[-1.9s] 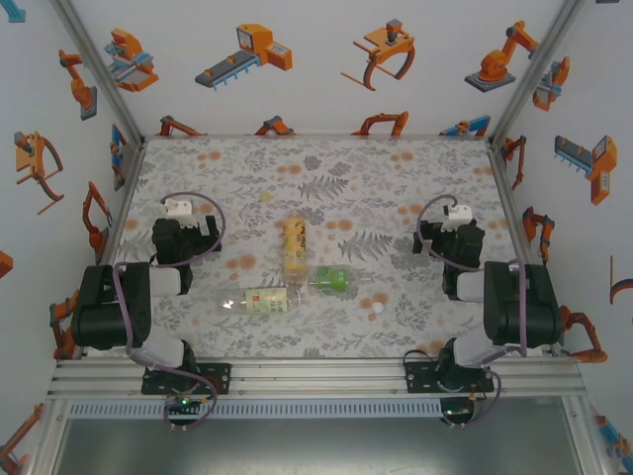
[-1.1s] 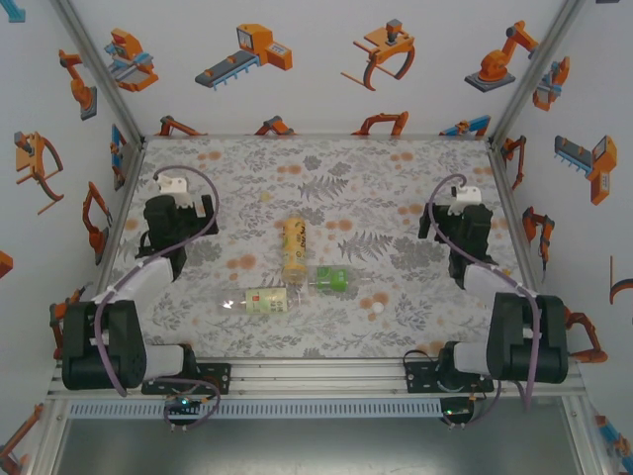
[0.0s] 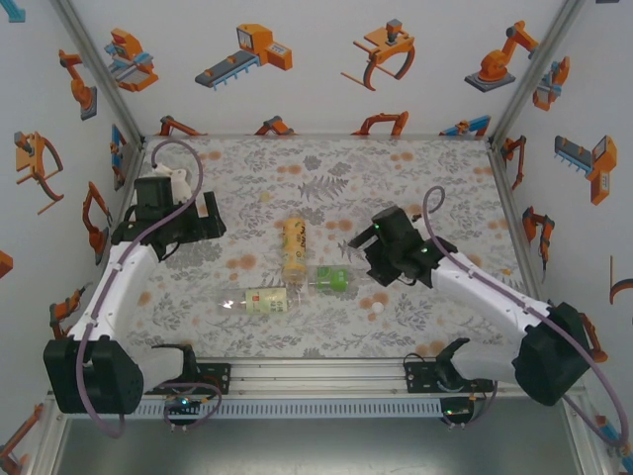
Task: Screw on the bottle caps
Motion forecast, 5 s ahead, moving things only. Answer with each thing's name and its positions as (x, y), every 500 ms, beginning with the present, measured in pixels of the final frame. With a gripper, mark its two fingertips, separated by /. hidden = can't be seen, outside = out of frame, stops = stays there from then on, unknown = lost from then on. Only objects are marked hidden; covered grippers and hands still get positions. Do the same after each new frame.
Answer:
clear bottle with green label: (336, 278) (336, 278) (337, 280) (340, 278) (346, 272) (348, 263) (345, 257) (348, 249) (350, 242) stops
robot's left gripper: (187, 217)/(220, 211) (183, 214)/(217, 209) (180, 212)/(214, 207) (187, 214)/(220, 210) (211, 210)/(240, 206) (276, 196)/(295, 205) (324, 216)/(330, 246) (347, 224)/(343, 264) (360, 233)/(355, 265) (363, 237)/(359, 263) (363, 241)/(359, 263)
robot's right gripper: (366, 236)/(380, 259) (357, 249)/(367, 280) (354, 264)/(361, 289) (358, 272)/(364, 293) (367, 252)/(374, 272) (356, 221)/(371, 230) (338, 224)/(347, 211) (345, 227)/(350, 205) (349, 223)/(352, 200) stops

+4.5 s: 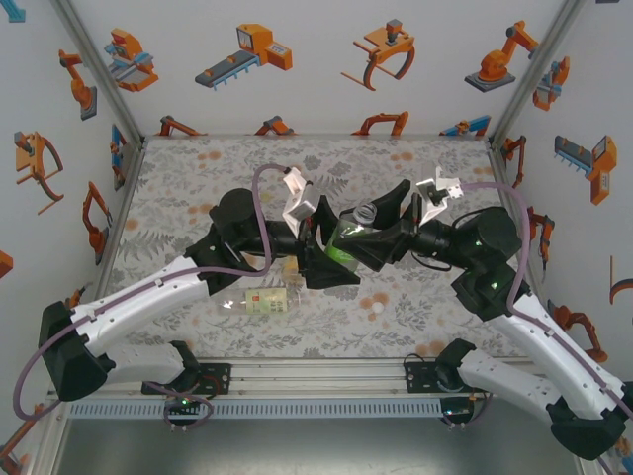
clear bottle with green label: (350, 240) (350, 238) (332, 233) (314, 240) (310, 244) (314, 246) (310, 241) (305, 239) (302, 238) (300, 238) (296, 238)
white bottle cap: (408, 286) (408, 286) (408, 286) (408, 286) (408, 286) hidden (408, 286) (408, 286) (408, 286) (408, 286) (390, 275)
robot's left gripper: (362, 235)/(357, 262) (364, 241)/(360, 262) (344, 231)/(346, 254) (320, 236)/(327, 256) (314, 242)/(322, 261) (321, 245)/(329, 263) (316, 236)/(326, 252) (309, 235)/(321, 251) (306, 235)/(318, 251) (305, 235)/(317, 250) (301, 235)/(313, 251)
robot's right gripper: (347, 223)/(351, 200) (347, 222)/(352, 199) (362, 223)/(374, 195) (364, 224)/(385, 211) (371, 246)/(393, 243) (370, 266)/(391, 266) (374, 272)/(394, 274) (400, 267)/(419, 271) (401, 270)/(418, 273) (401, 270)/(415, 272) (394, 261)/(405, 262)

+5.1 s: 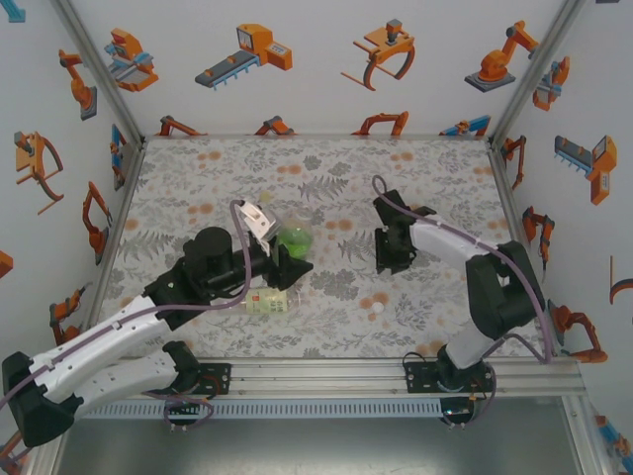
white bottle cap: (386, 272) (369, 277) stops
robot's right gripper: (379, 256)/(390, 256) (359, 262)/(371, 261) (358, 260)/(371, 260) (356, 260)/(370, 259) (357, 261)/(370, 260) (359, 263)/(365, 263) (351, 262)/(356, 263) (365, 257)/(376, 263) (361, 248)/(376, 252) (359, 259)/(374, 260) (359, 263)/(371, 263)

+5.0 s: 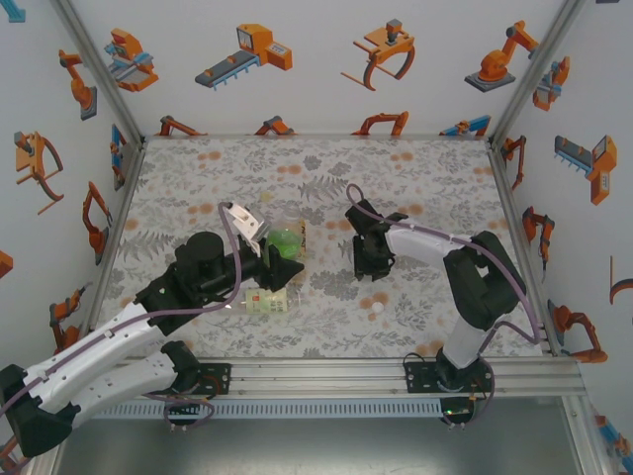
clear bottle with green label: (285, 239) (285, 240) (287, 245) (291, 262) (293, 275) (297, 278) (300, 279) (302, 281) (304, 283) (305, 285) (306, 289)
white bottle cap: (366, 278) (365, 278) (364, 275) (359, 264) (354, 252) (350, 251) (346, 257) (340, 262) (334, 267) (334, 271) (334, 275)
robot's left gripper: (288, 237)/(301, 250) (288, 237)/(301, 250) (289, 238)/(302, 251) (292, 253)/(303, 269) (298, 269)/(304, 291) (305, 268)/(309, 292) (310, 270)/(313, 294) (311, 272)/(314, 295) (310, 274)/(313, 297) (311, 273)/(313, 296) (314, 280)/(315, 304)
robot's right gripper: (359, 263)/(371, 263) (357, 262)/(370, 262) (357, 262)/(369, 262) (355, 253)/(366, 253) (351, 226)/(361, 222) (345, 239)/(350, 228) (339, 251)/(342, 237) (328, 256)/(329, 243) (323, 262)/(324, 248) (323, 265)/(323, 250) (324, 275)/(323, 259)

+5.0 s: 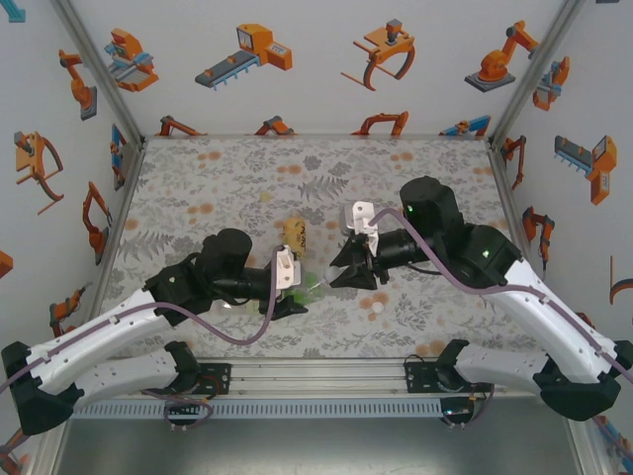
clear bottle with green label: (306, 288) (307, 300) (303, 291) (303, 280) (304, 268) (311, 269) (314, 272) (310, 265) stops
white bottle cap: (334, 274) (334, 289) (328, 279) (326, 264) (322, 247) (329, 253) (336, 257) (331, 249) stops
robot's left gripper: (314, 280)/(315, 303) (318, 295)/(315, 318) (312, 280)/(312, 304) (307, 259)/(313, 281) (310, 255)/(317, 277) (322, 257)/(326, 281) (323, 261)/(326, 285) (314, 251)/(321, 273) stops
robot's right gripper: (324, 275)/(323, 258) (326, 292)/(322, 275) (318, 274)/(318, 259) (320, 231)/(330, 232) (323, 225)/(337, 230) (328, 228)/(345, 216) (334, 246)/(346, 224) (335, 222)/(352, 225) (334, 222)/(348, 229) stops

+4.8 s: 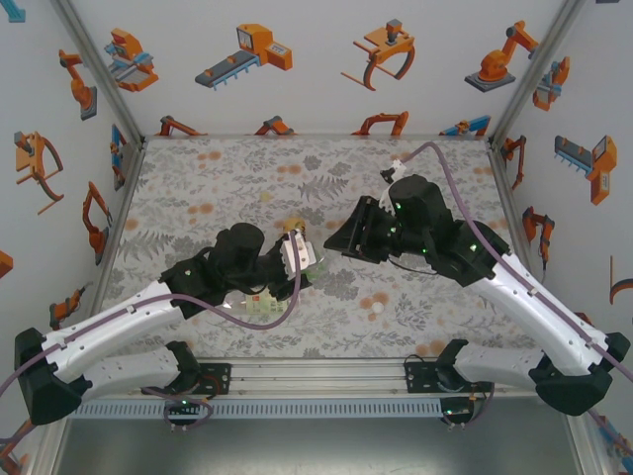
clear bottle with green label: (309, 265) (309, 265) (309, 270) (310, 274) (310, 276) (311, 281) (312, 283) (313, 287) (312, 295) (305, 287) (302, 275)
white bottle cap: (329, 246) (329, 246) (332, 253) (335, 259) (336, 263) (336, 268) (336, 271) (338, 277) (339, 286) (329, 276) (321, 259)
robot's left gripper: (314, 255)/(320, 277) (313, 254)/(320, 276) (316, 258)/(321, 281) (320, 264)/(321, 288) (319, 268)/(320, 292) (322, 273)/(321, 298) (323, 274)/(322, 298) (323, 276)/(322, 301) (327, 293)/(320, 317) (314, 281)/(313, 304) (307, 265)/(311, 286)
robot's right gripper: (333, 224)/(345, 230) (334, 225)/(344, 230) (329, 231)/(338, 228) (327, 250)/(329, 236) (328, 259)/(328, 243) (328, 268)/(327, 250) (326, 273)/(325, 253) (327, 274)/(325, 258) (338, 301)/(331, 282) (317, 271)/(319, 257) (324, 240)/(333, 244)

